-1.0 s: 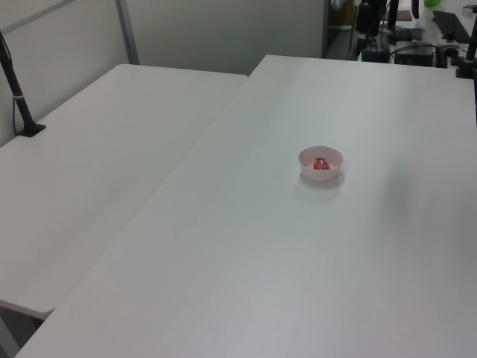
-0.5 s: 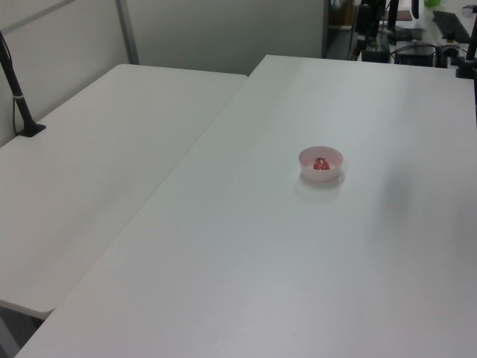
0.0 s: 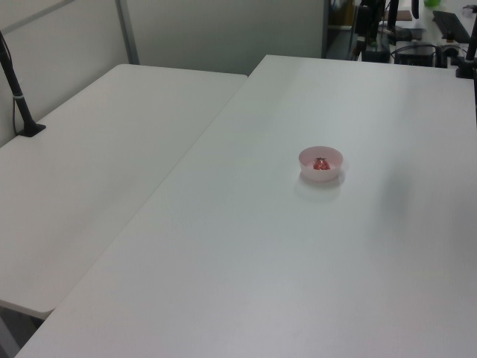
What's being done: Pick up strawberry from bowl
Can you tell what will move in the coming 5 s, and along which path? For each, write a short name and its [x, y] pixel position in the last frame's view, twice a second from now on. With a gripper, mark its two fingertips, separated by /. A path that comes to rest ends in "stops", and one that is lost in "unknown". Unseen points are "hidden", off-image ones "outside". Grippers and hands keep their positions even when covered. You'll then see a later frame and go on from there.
red strawberry: [321, 166] [321, 166] [321, 166] [321, 166] [321, 166] [321, 165] [328, 153] [349, 122] [356, 121] [350, 133] [351, 135]
gripper: [371, 39]/[360, 52] [352, 65]/[350, 80] [335, 117]/[330, 132] [329, 150]/[316, 163] [328, 157]/[316, 170] [325, 168]/[316, 178] [322, 159]/[315, 167] [347, 116]/[343, 123] [355, 124]/[352, 130] [353, 111]/[343, 124] [371, 50]/[358, 64]

